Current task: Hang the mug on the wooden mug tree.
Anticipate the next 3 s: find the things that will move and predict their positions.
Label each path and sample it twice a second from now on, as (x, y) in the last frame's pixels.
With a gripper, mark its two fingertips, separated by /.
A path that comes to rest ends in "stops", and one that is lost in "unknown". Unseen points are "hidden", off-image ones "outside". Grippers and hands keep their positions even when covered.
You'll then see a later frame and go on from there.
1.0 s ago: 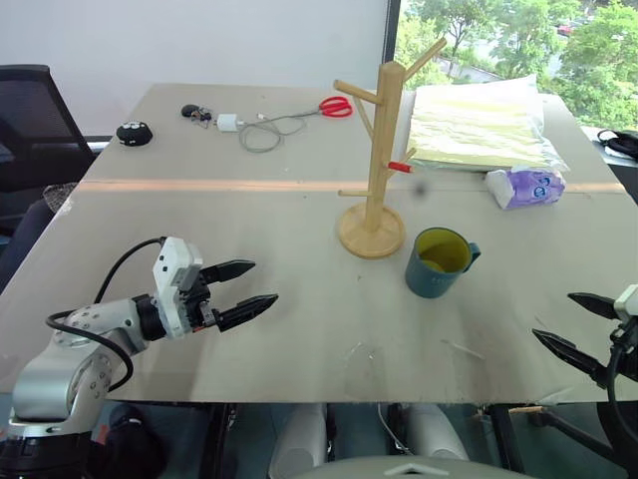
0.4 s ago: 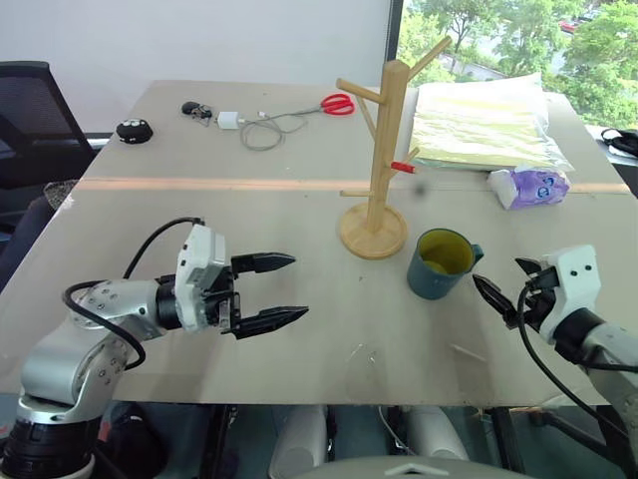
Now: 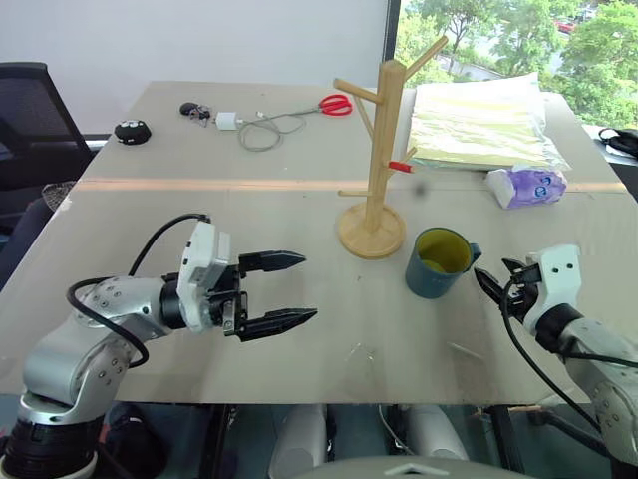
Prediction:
teal mug with yellow interior: (440, 262) (440, 262) (444, 256) (441, 245) (406, 206) (384, 189) (362, 205)
left gripper: (306, 258)/(318, 311) (304, 258)/(316, 311) (304, 254)/(319, 306) (283, 241)/(301, 289) (266, 236)/(284, 282) (265, 244)/(284, 288) (258, 243)/(282, 286)
right gripper: (501, 259)/(474, 268) (484, 256)/(460, 266) (471, 251)/(463, 257) (469, 222)/(463, 232) (435, 178)/(430, 194) (413, 165)/(408, 183) (391, 174)/(389, 195)

